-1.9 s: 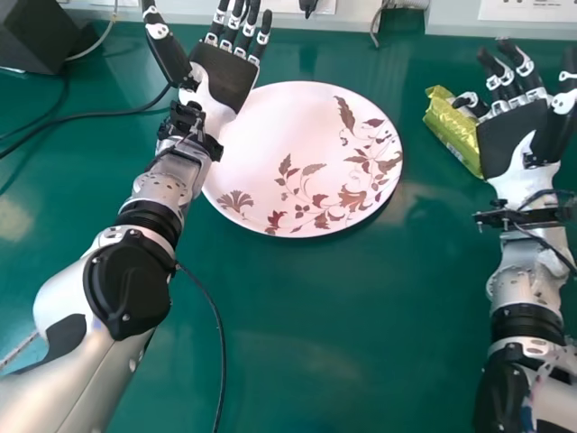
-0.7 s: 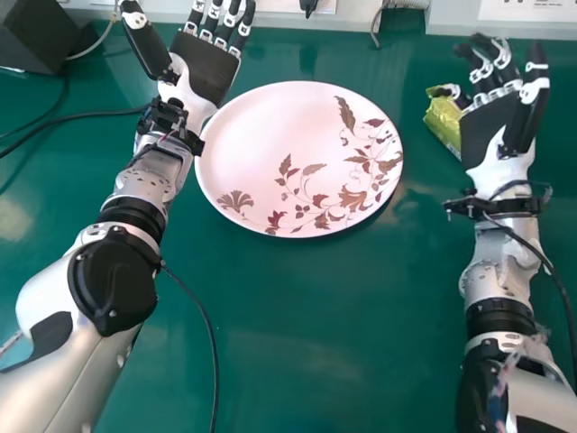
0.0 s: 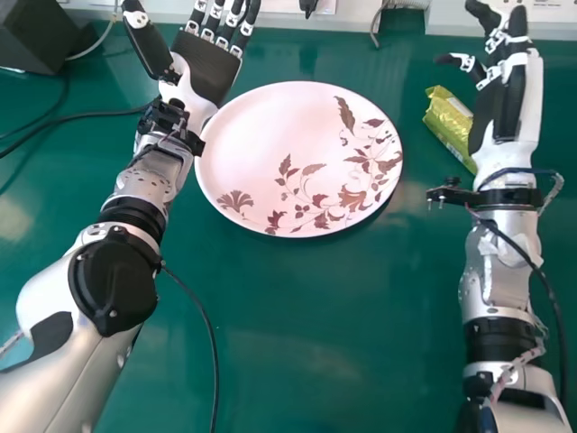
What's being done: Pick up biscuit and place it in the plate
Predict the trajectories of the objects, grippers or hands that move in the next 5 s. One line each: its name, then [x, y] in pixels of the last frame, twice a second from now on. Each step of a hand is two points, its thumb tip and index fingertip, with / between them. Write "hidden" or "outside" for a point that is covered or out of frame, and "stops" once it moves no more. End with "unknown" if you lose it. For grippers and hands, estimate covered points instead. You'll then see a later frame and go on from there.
left hand: [126, 0]/[206, 0] [126, 0]/[206, 0] [126, 0]/[206, 0] [135, 0]/[214, 0] [143, 0]/[222, 0] [148, 0]/[228, 0] stops
right hand: [519, 8]/[496, 3] [496, 3]/[482, 0] [475, 3]/[469, 0] [469, 18]/[471, 14] [463, 33]/[473, 29] [457, 48]/[477, 40] [450, 50]/[472, 43] [440, 55]/[465, 48] [429, 64]/[459, 56] [426, 78]/[469, 50] [411, 102]/[479, 60]

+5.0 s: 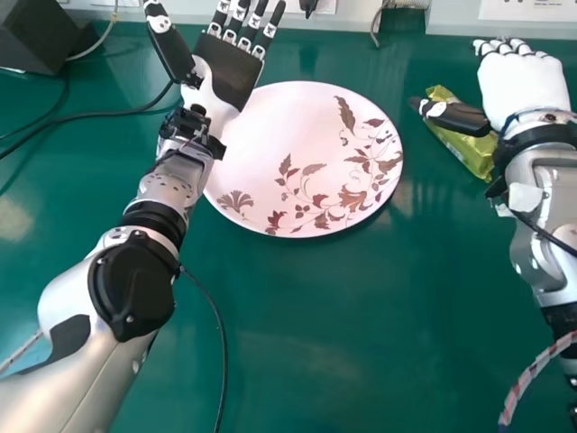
left hand: [150, 0]/[229, 0] [150, 0]/[230, 0] [150, 0]/[231, 0] [149, 0]/[230, 0] [145, 0]/[226, 0] [141, 0]/[223, 0] [138, 0]/[220, 0] [135, 0]/[217, 0] [133, 0]/[214, 0] [127, 0]/[210, 0] [120, 0]/[204, 0]
right hand: [411, 102]/[479, 60] [416, 99]/[482, 57] [418, 104]/[481, 63] [419, 119]/[477, 82] [421, 129]/[477, 93] [423, 138]/[478, 103] [433, 141]/[487, 110] [434, 145]/[487, 115] [431, 145]/[483, 115] [434, 142]/[482, 113] [438, 138]/[482, 111]

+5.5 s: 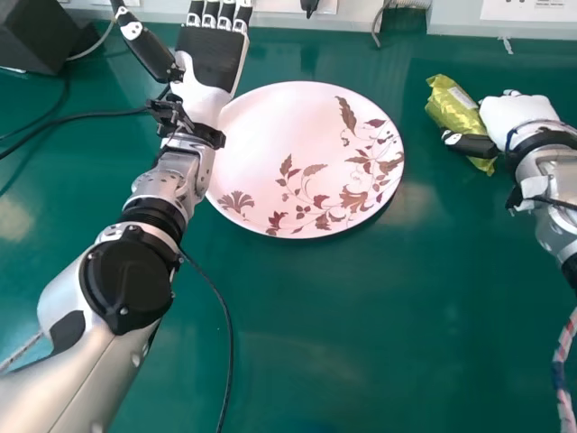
gold-green biscuit packet: [464, 124] [464, 124] [463, 124] [463, 124] [462, 124] [466, 117] [468, 106] [465, 93] [459, 79] [452, 72] [441, 75]
left hand: [114, 0]/[199, 0] [115, 0]/[199, 0] [117, 0]/[199, 0] [119, 0]/[201, 0] [120, 0]/[203, 0] [123, 0]/[205, 0] [124, 0]/[207, 0] [126, 0]/[208, 0] [127, 0]/[209, 0] stops
right hand: [443, 134]/[482, 109] [442, 134]/[481, 109] [441, 134]/[481, 109] [440, 134]/[481, 109] [439, 133]/[480, 108] [443, 126]/[484, 101] [444, 113]/[487, 89] [439, 102]/[485, 73] [433, 90]/[481, 56] [425, 84]/[473, 47] [413, 87]/[460, 49]

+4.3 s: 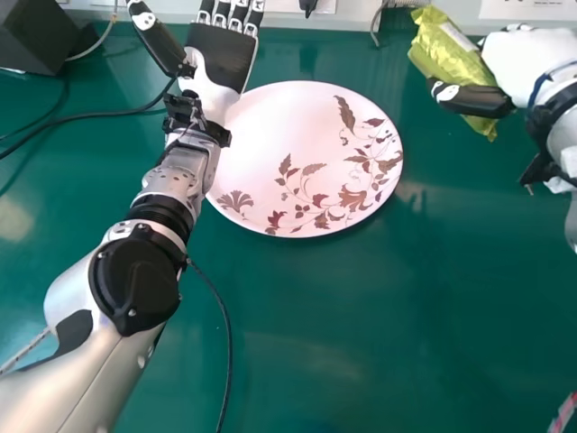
gold-green biscuit packet: [456, 71] [445, 74] [434, 77] [422, 78] [408, 77] [396, 82] [384, 90] [367, 99] [355, 112] [351, 121] [346, 127]
left hand: [128, 0]/[210, 0] [130, 0]/[212, 0] [132, 0]/[214, 0] [134, 0]/[216, 0] [135, 0]/[217, 0] [139, 0]/[221, 0] [147, 0]/[228, 0] [152, 0]/[233, 0] stops
right hand: [429, 83]/[479, 46] [418, 86]/[466, 48] [406, 89]/[452, 50] [394, 91]/[439, 50] [382, 92]/[424, 51] [371, 97]/[410, 57] [359, 105]/[397, 65] [344, 114]/[380, 75] [333, 126]/[366, 89] [330, 135]/[360, 100] [325, 140]/[356, 106]

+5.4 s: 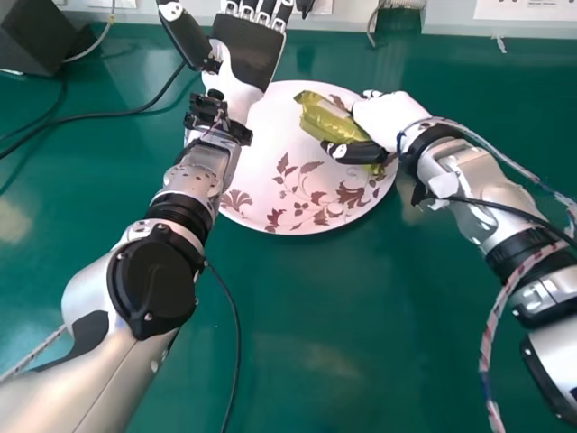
gold-green biscuit packet: [343, 132] [337, 129] [335, 129] [336, 131] [338, 134] [351, 134] [367, 133] [380, 132] [383, 131] stops
pink floral plate: [295, 157] [290, 155] [288, 155] [289, 155] [292, 155] [306, 155] [322, 155] [336, 154] [338, 153] stops
right hand: [322, 144]/[352, 111] [316, 141]/[346, 109] [313, 141]/[343, 108] [313, 145]/[343, 110] [312, 151]/[344, 112] [327, 151]/[360, 113] [345, 150]/[379, 113] [361, 147]/[396, 111] [365, 136]/[402, 100] [370, 125]/[408, 89] [365, 117]/[403, 77]

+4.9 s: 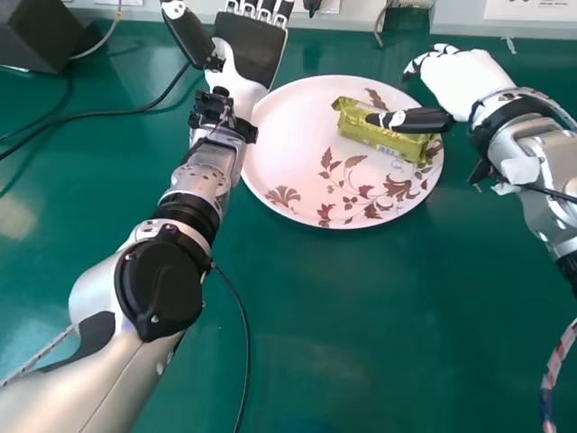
left hand: [159, 0]/[237, 0] [158, 0]/[236, 0] [158, 0]/[236, 0] [160, 0]/[238, 0] [160, 0]/[239, 0] [159, 0]/[235, 0] [146, 0]/[226, 0] stops
right hand: [366, 118]/[403, 79] [362, 110]/[402, 69] [369, 92]/[414, 48] [363, 87]/[410, 36] [366, 83]/[419, 24] [390, 61]/[433, 0] [487, 16]/[508, 0] [562, 18]/[565, 0] [575, 29]/[575, 7] [575, 41]/[575, 20] [575, 50]/[575, 29]

